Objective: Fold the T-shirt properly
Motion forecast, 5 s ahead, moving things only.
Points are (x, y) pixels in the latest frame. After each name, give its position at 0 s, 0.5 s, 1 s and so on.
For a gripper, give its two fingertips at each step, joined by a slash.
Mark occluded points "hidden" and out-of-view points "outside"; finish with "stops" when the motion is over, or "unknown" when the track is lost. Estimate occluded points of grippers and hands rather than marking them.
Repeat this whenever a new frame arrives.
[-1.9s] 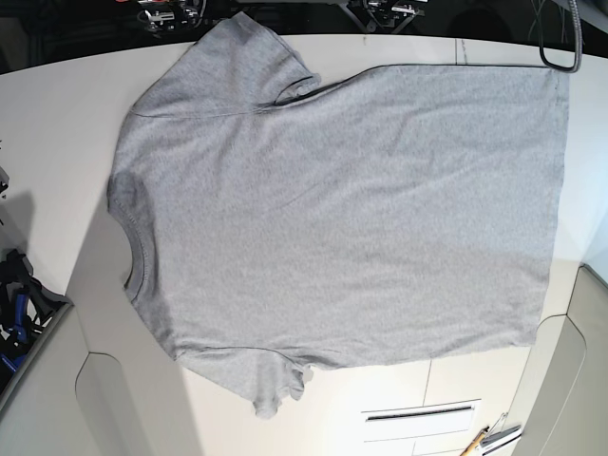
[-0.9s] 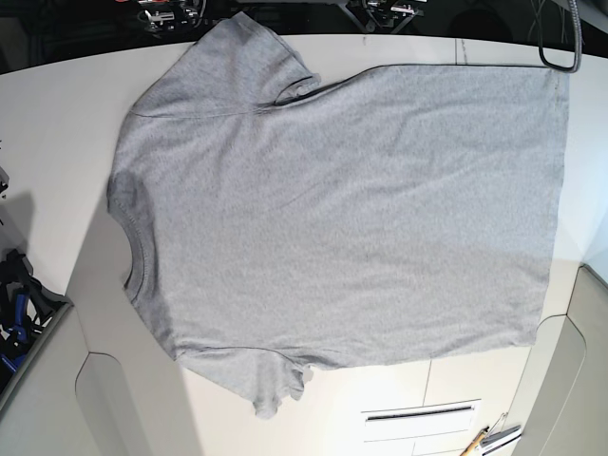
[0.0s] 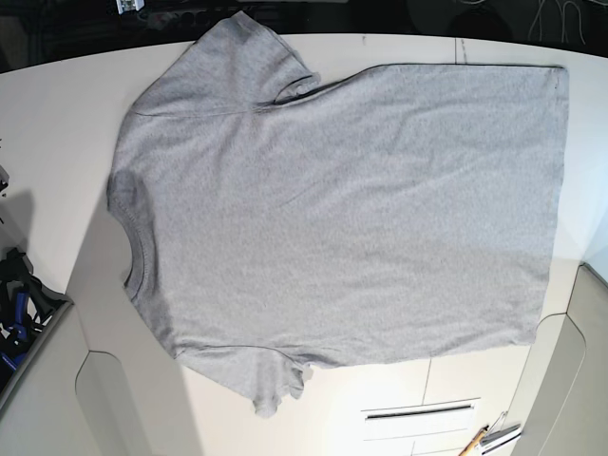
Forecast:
robot's left gripper: outside (528, 8)/(527, 8) (549, 43)/(549, 43) (555, 50)/(544, 47) (555, 52)/(544, 49) (555, 52)/(544, 49) (555, 54)/(545, 51) (572, 93)/(557, 92) (579, 78)/(569, 84) (563, 91)/(554, 97) (546, 81)/(537, 86)
robot's right gripper: outside (101, 66)/(100, 66) (58, 107)/(58, 107) (69, 132)/(50, 120) (141, 129)/(120, 118) (139, 125)/(118, 113) (148, 120)/(146, 119) stops

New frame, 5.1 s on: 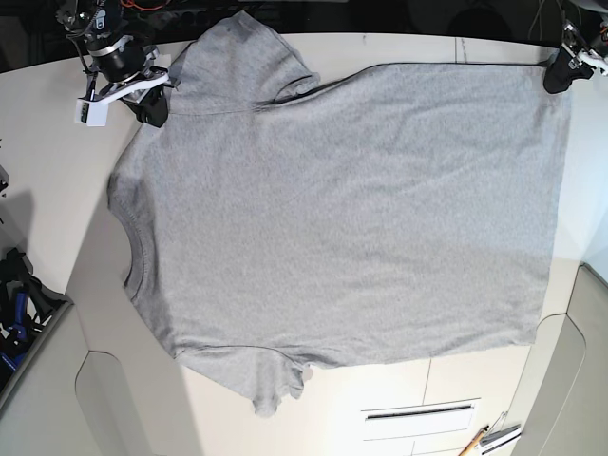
grey T-shirt: (334, 211) (340, 191) (337, 168) (335, 182) (333, 196) stops
robot's left gripper: (547, 80)/(544, 81) (572, 66)/(571, 67) (583, 49)/(582, 49) (570, 129)/(569, 129) (573, 147)/(571, 147) (575, 147)/(573, 147) (595, 160)/(582, 159) outside stops
robot's right gripper: (152, 119)/(150, 118) (142, 83)/(140, 83) (135, 42)/(133, 42) (140, 127)/(138, 127) (144, 168)/(141, 168) (145, 176)/(143, 176) (152, 169)/(127, 170) (180, 78)/(158, 76) (246, 57)/(226, 57) (244, 78)/(244, 78) (210, 68)/(187, 73)

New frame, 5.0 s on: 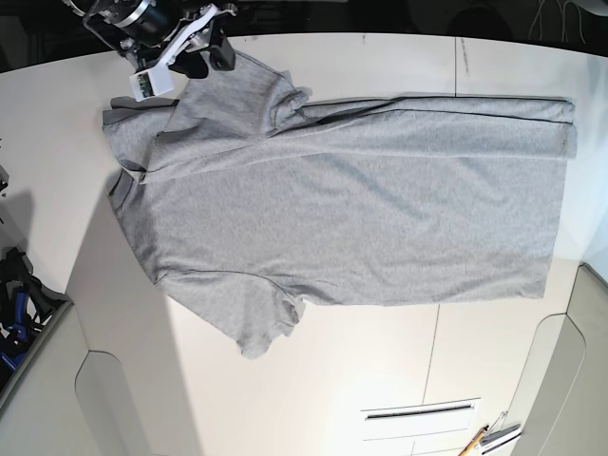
grey T-shirt: (333, 199) (333, 199) (333, 199) (333, 200) (335, 203) (335, 203) (335, 203) (334, 198) (332, 170) (332, 161) (333, 157)
robot's left gripper: outside outside outside outside outside outside (538, 143)/(537, 142) (517, 125)/(516, 125) (530, 83)/(529, 83) (530, 72)/(529, 72) (585, 128)/(573, 123)
robot's right gripper: (218, 69)/(195, 74) (192, 76)/(171, 75) (208, 60)/(203, 60) (218, 119)/(218, 119) (254, 223)/(253, 224) (213, 231)/(212, 231) (142, 174)/(142, 174) (131, 121)/(131, 121) (122, 98)/(121, 98) (125, 85)/(124, 85) (108, 174)/(90, 180)

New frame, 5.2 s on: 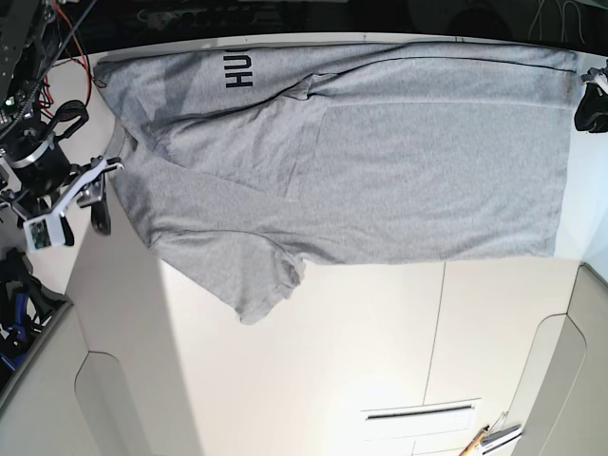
grey T-shirt: (333, 157) (333, 157) (333, 157) (333, 157) (334, 150) (335, 141) (335, 132) (331, 117) (329, 112) stops
robot's left gripper: (585, 128)/(570, 123) (585, 129)/(570, 123) (590, 148)/(575, 144) (562, 228)/(540, 231) (549, 255)/(528, 263) (547, 267)/(545, 268) (590, 228)/(589, 229) (591, 163)/(590, 163) (603, 167)/(595, 172) (606, 177)/(599, 181) (606, 177)/(599, 181)
robot's right gripper: (95, 231)/(64, 238) (141, 252)/(120, 250) (165, 237)/(163, 238) (165, 238)/(163, 238) (165, 238)/(163, 238) (158, 241)/(156, 241) (136, 224)/(134, 225) (122, 151)/(120, 152) (119, 150)/(99, 157) (153, 240)/(132, 247) (213, 216)/(212, 216)

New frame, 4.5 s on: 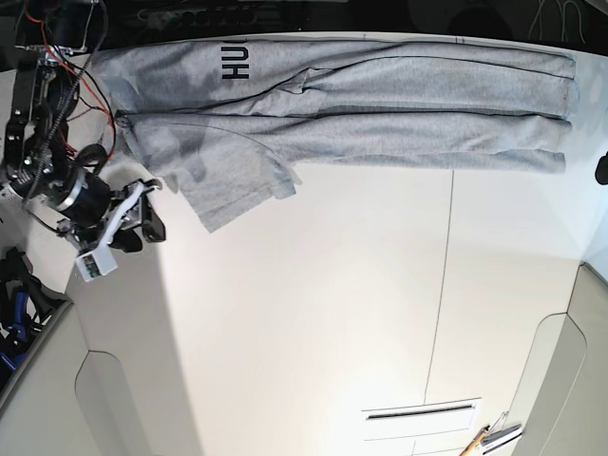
grey T-shirt: (329, 112) (329, 110) (330, 107) (331, 105) (332, 105) (332, 105) (332, 105) (332, 105) (330, 105) (317, 104) (297, 104)
robot's left gripper: (606, 177)/(599, 181) (606, 177)/(599, 181) (606, 177)/(599, 181) (606, 177)/(599, 181) (606, 177)/(599, 181) (584, 129)/(570, 138) (563, 113)/(550, 121) (561, 110)/(551, 116) (539, 123)/(530, 128) (537, 145)/(536, 145) (470, 142)/(467, 141)
robot's right gripper: (153, 240)/(132, 247) (213, 216)/(212, 216) (235, 199)/(234, 199) (271, 86)/(270, 87) (287, 91)/(265, 107) (235, 130)/(207, 146) (231, 130)/(204, 146) (231, 130)/(204, 146) (231, 131)/(204, 147) (187, 145)/(157, 156) (101, 132)/(76, 133)

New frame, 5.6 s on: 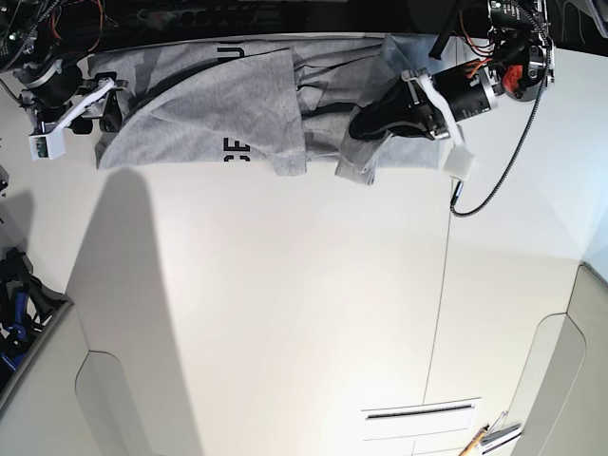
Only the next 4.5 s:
robot's left gripper: (356, 131)/(354, 129) (350, 130)/(348, 128) (353, 131)/(346, 124) (325, 120)/(312, 105) (416, 146)/(416, 145) (399, 106)/(398, 106) (302, 68)/(301, 67) (314, 82)/(311, 78) (315, 83)/(311, 78) (328, 88)/(324, 83)
robot's right gripper: (107, 130)/(83, 131) (107, 130)/(83, 130) (107, 130)/(83, 130) (107, 130)/(83, 131) (107, 130)/(83, 131) (108, 131)/(83, 131) (107, 131)/(83, 131) (90, 145)/(59, 147) (126, 131)/(104, 127) (125, 120)/(124, 119)

